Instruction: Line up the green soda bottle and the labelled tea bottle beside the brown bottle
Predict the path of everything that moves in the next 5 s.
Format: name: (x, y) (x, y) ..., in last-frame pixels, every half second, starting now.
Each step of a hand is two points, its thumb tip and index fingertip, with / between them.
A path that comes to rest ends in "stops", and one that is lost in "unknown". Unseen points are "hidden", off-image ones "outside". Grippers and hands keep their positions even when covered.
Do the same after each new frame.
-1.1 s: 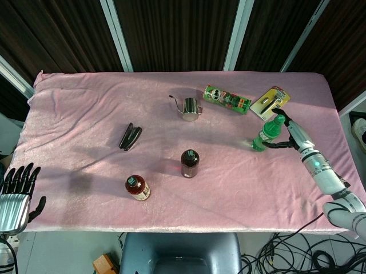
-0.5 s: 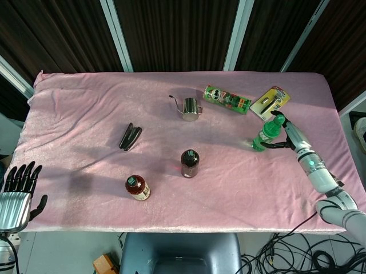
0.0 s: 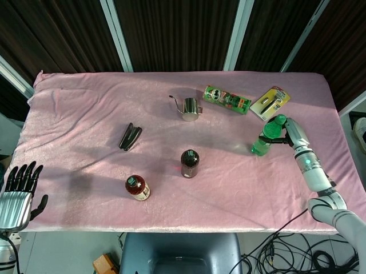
green soda bottle: (269, 135) (245, 148) (220, 155) (214, 155) (213, 157) stops
amber tea bottle with cream label: (138, 188) (138, 188) (138, 188) (138, 188) (138, 188) (138, 188) (138, 188) (138, 188) (138, 188) (139, 188) (133, 172)
left robot hand: (46, 196)/(42, 166) (46, 195)/(42, 166) (47, 195)/(43, 166) (48, 196)/(44, 166) (49, 196)/(46, 167) (52, 197)/(49, 167) (56, 197)/(54, 168) (95, 204)/(93, 171) (128, 208)/(129, 174) (140, 199)/(144, 175) (136, 181)/(137, 158)
right robot hand: (260, 137)/(268, 121) (236, 153)/(241, 135) (211, 160)/(215, 140) (204, 159)/(208, 140) (203, 162)/(207, 143) (209, 167)/(210, 141) (218, 174)/(216, 132) (274, 202)/(276, 162) (281, 207)/(284, 166) (281, 210)/(284, 168) (281, 211)/(284, 170)

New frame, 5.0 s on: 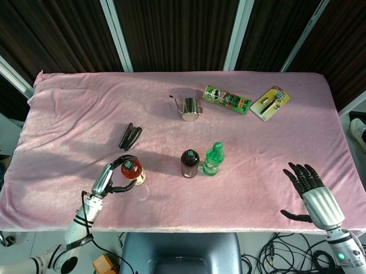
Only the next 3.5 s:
amber tea bottle with cream label: (133, 172) (141, 158) (154, 160) (165, 162) (171, 163) stops
left robot hand: (136, 181)/(137, 158) (143, 165)/(144, 143) (157, 168)/(158, 146) (168, 169)/(169, 148) (174, 170)/(175, 149) (173, 170)/(173, 145) (172, 171)/(169, 140) (119, 174)/(120, 143)
right robot hand: (281, 211)/(284, 170) (280, 211)/(282, 170) (280, 211)/(282, 170) (279, 213)/(279, 171) (278, 214)/(278, 172) (279, 214)/(279, 173) (279, 214)/(279, 173) (293, 209)/(299, 168)

